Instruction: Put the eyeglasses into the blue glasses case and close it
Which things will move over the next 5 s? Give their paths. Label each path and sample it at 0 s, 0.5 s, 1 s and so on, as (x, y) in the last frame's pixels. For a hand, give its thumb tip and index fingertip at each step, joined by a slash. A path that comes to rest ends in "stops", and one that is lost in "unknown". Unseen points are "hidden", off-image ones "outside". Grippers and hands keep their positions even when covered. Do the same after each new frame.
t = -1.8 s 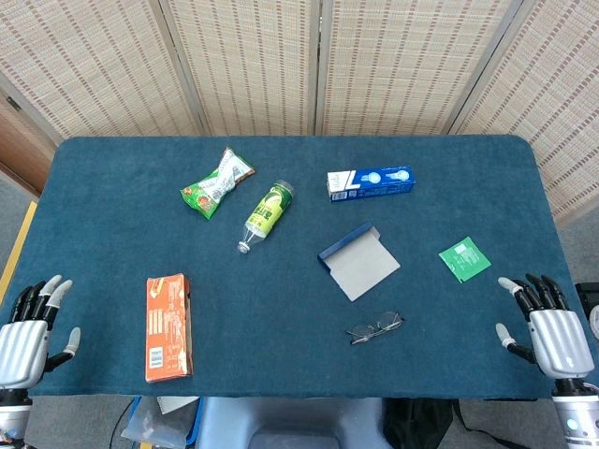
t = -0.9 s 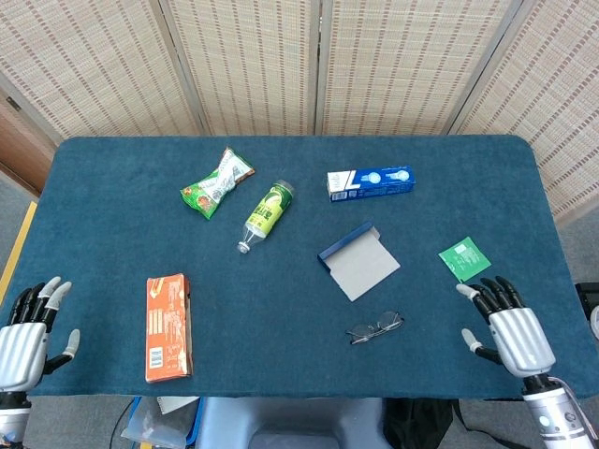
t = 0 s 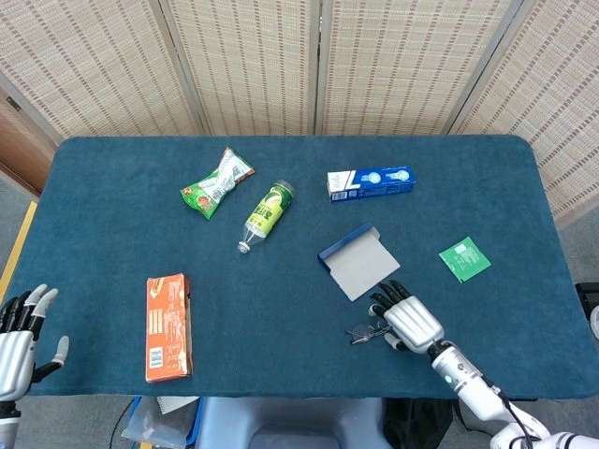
thin-framed eyeglasses: (375, 328) (376, 329) (375, 329) (377, 326) (381, 302) (376, 277) (368, 261) (361, 260) (358, 265) (358, 263) (351, 253)
left robot hand: (66, 339)/(56, 291) (64, 340)/(55, 293) (63, 341)/(54, 294) (63, 341)/(53, 295) (65, 340)/(56, 293) (64, 341)/(54, 294) (63, 342)/(53, 295) (63, 341)/(52, 295) (59, 342)/(49, 296) stops
right robot hand: (387, 336)/(371, 312) (380, 334)/(368, 315) (375, 332)/(366, 315) (376, 327)/(368, 312) (382, 302)/(375, 286) (380, 278)/(371, 259) (374, 268)/(357, 236) (368, 267)/(345, 221) (363, 269)/(341, 217) (365, 264)/(343, 211) (355, 254)/(333, 203)

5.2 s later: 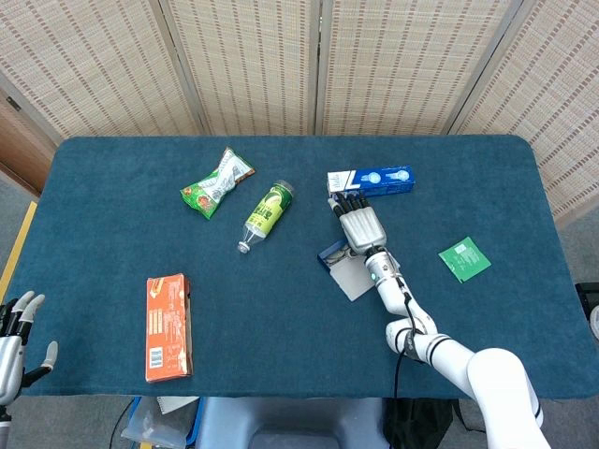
thin-framed eyeglasses: (348, 249) (348, 251) (348, 251) (348, 251) (348, 251) (348, 251) (347, 250) (342, 247) (335, 245) stops
blue glasses case: (358, 261) (358, 261) (358, 261) (358, 261) (358, 261) (358, 261) (358, 261) (352, 258) (341, 249) stops
right robot hand: (351, 251)/(329, 200) (352, 254)/(330, 202) (355, 257)/(331, 204) (384, 273)/(363, 220) (396, 277)/(376, 226) (396, 275)/(374, 225) (393, 273)/(372, 224) (385, 268)/(364, 223) (371, 259)/(351, 219) (363, 263)/(350, 234) (362, 261)/(354, 239)

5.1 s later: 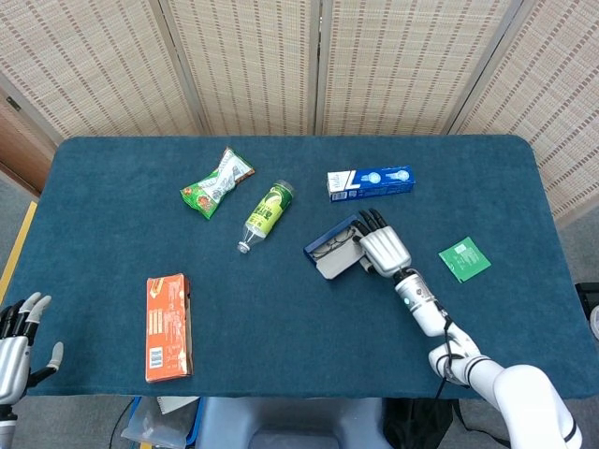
thin-framed eyeglasses: (333, 244) (333, 243) (354, 266) (367, 279) (369, 280) hidden hidden hidden hidden hidden hidden
blue glasses case: (339, 247) (337, 247) (357, 270) (369, 283) (371, 283) (372, 279) (373, 276) (373, 276) (373, 276) (366, 275) (363, 276)
right robot hand: (362, 260)/(355, 239) (361, 262)/(355, 243) (382, 286)/(376, 267) (394, 296)/(387, 278) (395, 293)/(389, 276) (390, 280)/(386, 262) (384, 268)/(369, 237) (383, 270)/(365, 230) (390, 285)/(375, 255) (382, 285)/(365, 249) (401, 286)/(384, 242)

